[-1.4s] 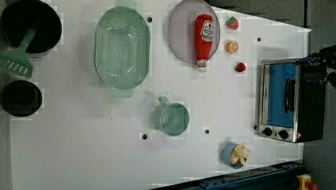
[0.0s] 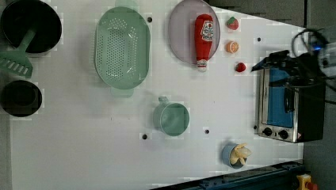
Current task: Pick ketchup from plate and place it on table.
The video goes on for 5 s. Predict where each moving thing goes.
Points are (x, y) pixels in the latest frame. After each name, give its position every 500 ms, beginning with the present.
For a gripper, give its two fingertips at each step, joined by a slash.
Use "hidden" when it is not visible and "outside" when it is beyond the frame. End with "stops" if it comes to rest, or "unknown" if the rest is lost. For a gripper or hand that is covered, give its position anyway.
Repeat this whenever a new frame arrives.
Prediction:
red ketchup bottle: (204, 40) (204, 40) (204, 40) (204, 40) (204, 40) (203, 40) (208, 39) (241, 34) (291, 33) (293, 62) (267, 86)
black robot gripper: (251, 70)/(269, 85) (230, 64)/(248, 73) (209, 57)/(228, 62) (201, 47)/(218, 51) (193, 45)/(211, 48) (193, 45)/(208, 47) (198, 44)/(212, 46) (231, 36)/(245, 41) (280, 36)/(295, 43) (281, 63)/(296, 70) (256, 86)/(270, 92)

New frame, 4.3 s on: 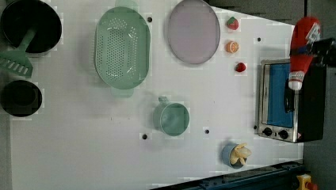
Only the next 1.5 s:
red ketchup bottle: (303, 50) (275, 82) (252, 93) (235, 101)
black robot gripper: (290, 52)/(306, 59) (264, 82)/(278, 89) (242, 94)/(256, 99) (226, 102)/(239, 106)

